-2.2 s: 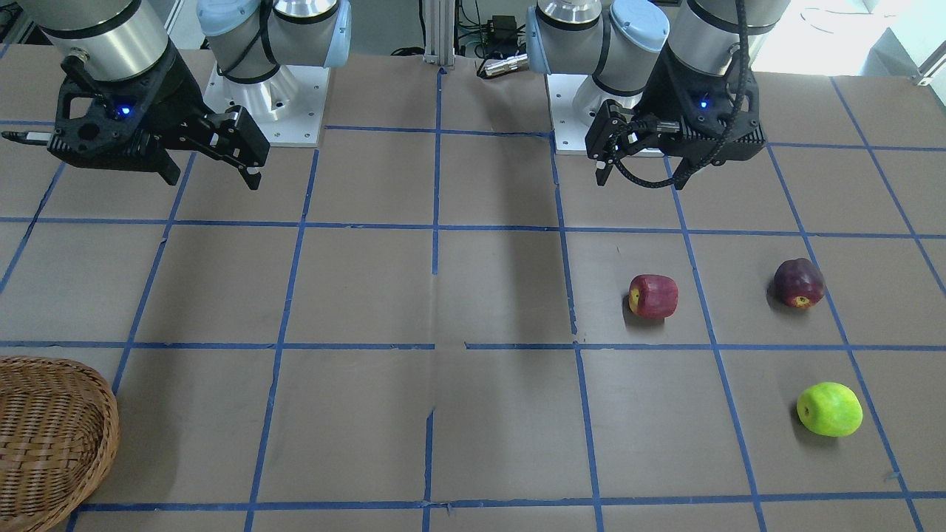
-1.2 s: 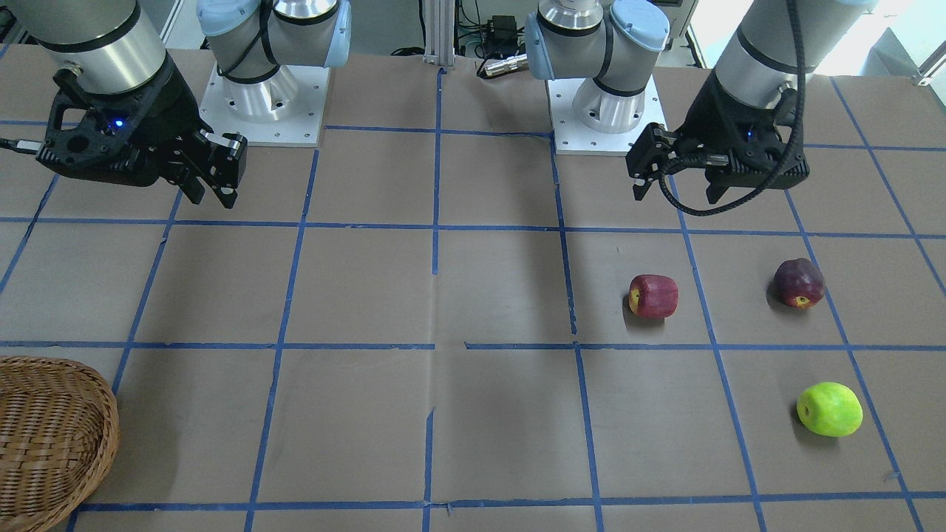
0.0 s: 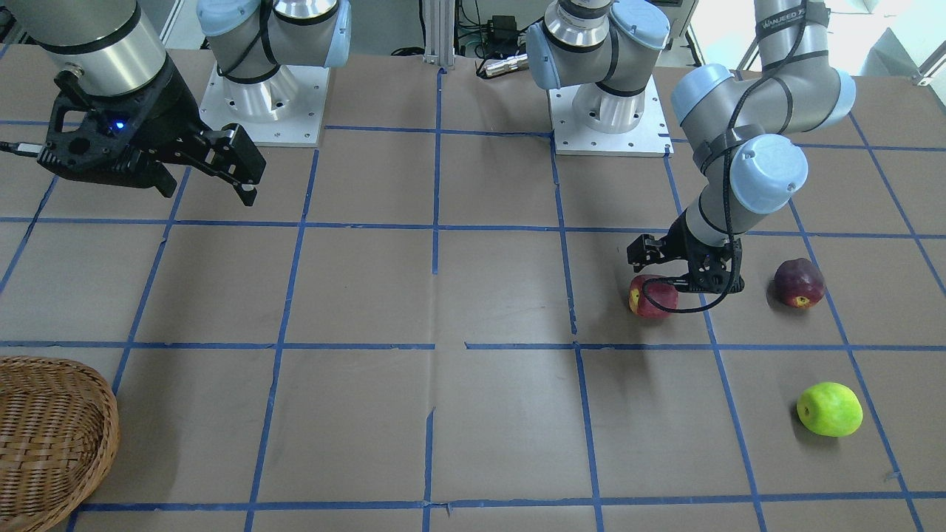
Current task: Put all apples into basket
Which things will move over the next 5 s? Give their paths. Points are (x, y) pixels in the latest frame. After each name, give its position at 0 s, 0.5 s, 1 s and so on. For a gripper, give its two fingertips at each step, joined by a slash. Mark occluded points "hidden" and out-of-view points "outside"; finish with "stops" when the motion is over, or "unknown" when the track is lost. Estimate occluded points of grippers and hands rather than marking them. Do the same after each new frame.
red apple: (652, 297) (654, 299) (640, 301) (599, 302) (535, 305) (446, 308) (429, 309) stops
robot's left gripper: (686, 269)/(636, 268) (677, 285)/(632, 284) (672, 289)/(637, 289) (641, 288)/(604, 292) (540, 288)/(504, 300) (450, 293)/(416, 306) (451, 286)/(404, 304) (461, 285)/(411, 304) (543, 266)/(487, 277) (669, 258)/(612, 259) (782, 263)/(729, 259)
robot's right gripper: (252, 201)/(178, 193) (252, 202)/(179, 194) (253, 202)/(180, 194) (252, 203)/(179, 195) (256, 212)/(183, 204) (259, 241)/(189, 233) (264, 263)/(194, 255) (293, 289)/(226, 283) (353, 286)/(287, 283) (412, 307)/(350, 303) (451, 314)/(394, 313)

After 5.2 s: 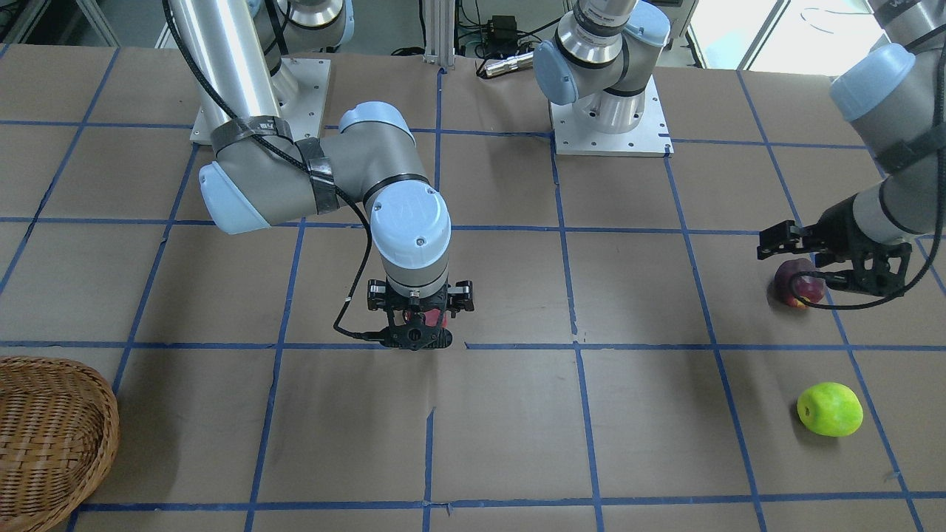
red apple: (424, 312) (424, 312) (376, 320) (302, 333) (227, 346) hidden hidden hidden hidden hidden hidden
dark purple-red apple: (798, 282) (798, 282) (798, 284) (798, 286) (798, 288) (709, 292) (613, 296) (537, 305) (474, 315) (443, 321) (436, 323)
robot's left gripper: (809, 263)/(755, 256) (849, 291)/(798, 274) (830, 296)/(786, 279) (814, 296)/(776, 281) (803, 295)/(767, 283) (727, 300)/(689, 294) (630, 293)/(590, 297) (539, 304)/(499, 315) (469, 316)/(430, 328) (459, 317)/(413, 330) (468, 308)/(418, 322)
robot's right gripper: (451, 312)/(396, 311) (450, 311)/(397, 311) (448, 312)/(407, 312) (430, 317)/(390, 315) (266, 345)/(222, 335) (54, 358)/(0, 351) outside outside outside outside outside

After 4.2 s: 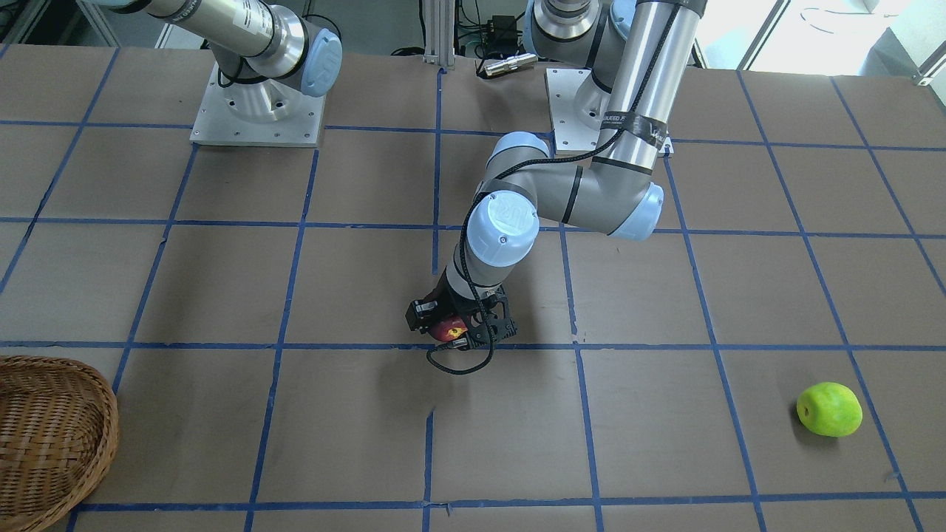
dark purple-red apple: (448, 319) (440, 322) (433, 324) (426, 327) (426, 327) (426, 327) (426, 327) (426, 327) (312, 343) (193, 360) hidden
green apple: (829, 409) (829, 409) (829, 409) (829, 409) (829, 409) (829, 409) (829, 409) (829, 409) (825, 405) (820, 401) (759, 377)
robot's left gripper: (462, 317)/(423, 328) (455, 317)/(406, 330) (499, 302)/(446, 315) (632, 299)/(574, 301) (772, 329)/(714, 320) (863, 388)/(798, 375) (878, 413)/(817, 397) (852, 417)/(797, 401) (850, 415)/(807, 404) (827, 397)/(785, 386) (771, 370)/(728, 363)
robot's right gripper: outside outside (34, 365)/outside (263, 329)/(193, 332) (405, 293)/(344, 302) (442, 300)/(388, 309) (455, 314)/(403, 322) (452, 323)/(404, 330) (415, 328)/(367, 332) (200, 355)/(141, 349) (30, 403)/outside

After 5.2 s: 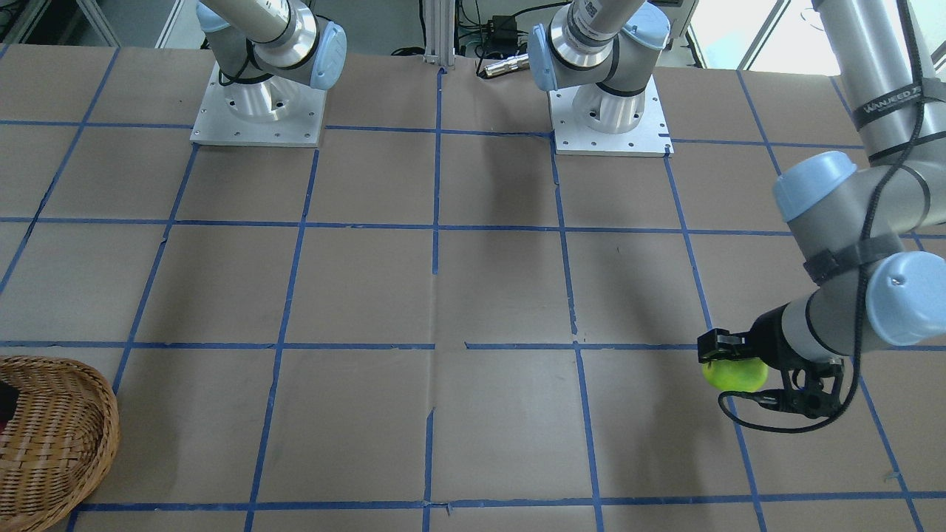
green apple: (735, 368) (631, 354) (556, 342) (497, 333) (437, 323) (434, 323) stops
robot's left gripper: (743, 361)/(700, 356) (642, 337)/(600, 341) (541, 335)/(499, 345) (461, 327)/(422, 337) (458, 311)/(407, 321) (478, 275)/(421, 279) (589, 190)/(526, 182) (642, 167)/(575, 162) (648, 170)/(579, 164) (657, 166)/(588, 163) (657, 167)/(588, 164)
robot's right gripper: (9, 414)/outside outside outside outside outside (72, 344)/outside (255, 317)/(181, 318) (404, 287)/(341, 295) (452, 289)/(396, 299) (462, 309)/(409, 319) (462, 316)/(410, 326)

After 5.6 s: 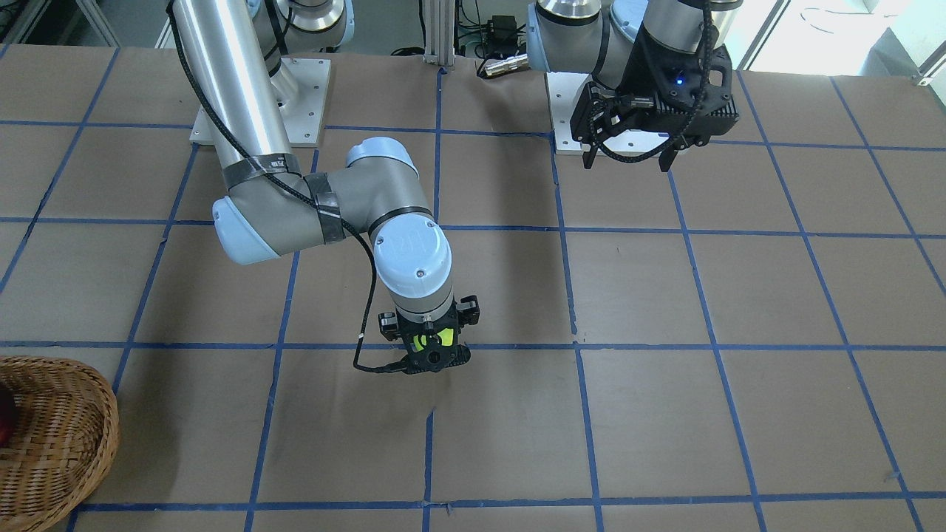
green apple: (432, 335) (279, 349) (183, 367) (117, 389) (52, 411) (57, 415) stops
robot's right gripper: (456, 327)/(414, 335) (351, 348)/(300, 349) (133, 381)/(74, 378) (56, 419)/outside (58, 417)/outside (52, 378)/outside (91, 277)/(15, 271) (196, 193)/(117, 188) (266, 179)/(191, 177) (238, 178)/(163, 173) (249, 171)/(175, 167)

